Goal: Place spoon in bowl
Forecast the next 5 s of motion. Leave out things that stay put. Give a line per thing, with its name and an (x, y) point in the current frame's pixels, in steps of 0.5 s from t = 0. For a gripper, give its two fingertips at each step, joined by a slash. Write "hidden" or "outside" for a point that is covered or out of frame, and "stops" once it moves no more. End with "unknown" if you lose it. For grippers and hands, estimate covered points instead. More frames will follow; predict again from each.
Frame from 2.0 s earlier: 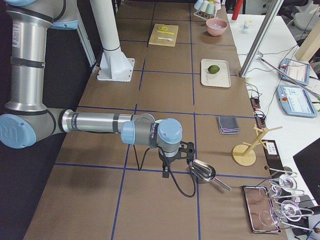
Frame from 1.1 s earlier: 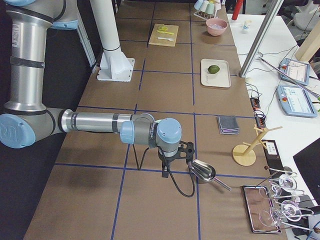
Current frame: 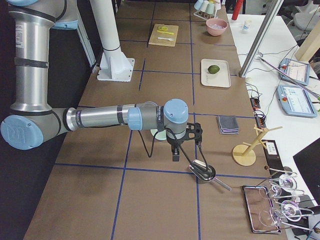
light green bowl: (162, 131) (162, 131) (162, 131) (162, 131) (162, 131) (162, 131) (162, 128) (167, 106) (172, 85) (173, 70) (170, 63)
robot's right gripper: (175, 138)/(176, 155) (173, 128)/(173, 144) (168, 122)/(166, 136) (163, 125)/(161, 138) (161, 131)/(159, 144) (161, 133)/(159, 144) (160, 138)/(160, 140) (162, 125)/(162, 126) (171, 102)/(171, 103) (172, 76)/(172, 76) (168, 68)/(168, 68)

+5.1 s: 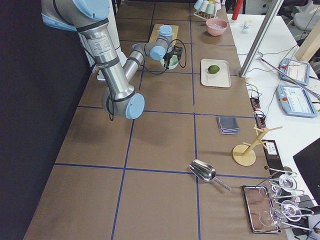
light green bowl: (170, 61) (169, 64) (168, 65) (168, 66) stops
robot's left gripper: outside outside outside outside outside outside outside/(178, 2) (173, 10)/(172, 14) (167, 24)/(167, 29) (168, 33)/(168, 38) (168, 35)/(167, 41)
robot's right gripper: (168, 68)/(168, 68) (168, 70)/(168, 71) (166, 71)/(166, 72) (166, 68)/(165, 72) (167, 63)/(165, 72) (168, 60)/(167, 69) (172, 59)/(170, 69) (180, 61)/(178, 70) (185, 70)/(185, 80) (187, 79)/(188, 90) (188, 80)/(189, 91)

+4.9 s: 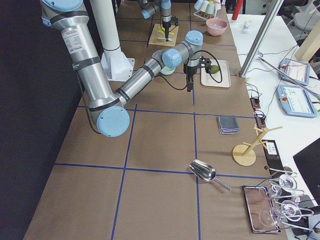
white spoon: (166, 39) (166, 39) (165, 37) (165, 35) (164, 34) (164, 43) (163, 52) (162, 58) (161, 61) (162, 63) (163, 65)
robot's left gripper: (168, 35)/(167, 40) (167, 35)/(167, 41) (167, 38)/(167, 40) (166, 38)/(166, 39) (164, 34)/(164, 35) (167, 36)/(167, 37) (164, 52)/(165, 53) (162, 60)/(162, 61) (162, 60)/(162, 62) (161, 57)/(164, 63) (166, 52)/(169, 57)
robot's right gripper: (188, 80)/(189, 91) (188, 79)/(189, 90) (189, 79)/(190, 90) (189, 79)/(190, 90) (190, 79)/(191, 90) (191, 85)/(191, 97) (186, 108)/(188, 122) (185, 118)/(188, 133) (185, 118)/(188, 133) (185, 118)/(188, 133) (184, 121)/(186, 137)

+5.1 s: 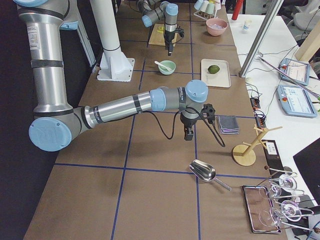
robot's left gripper: (167, 49)/(170, 54) (174, 28)/(175, 33) (179, 12)/(178, 17) outside/(181, 4) outside outside stops
robot's right gripper: (184, 123)/(186, 139) (182, 142)/(184, 161) (181, 151)/(184, 170) (179, 155)/(181, 174) stops

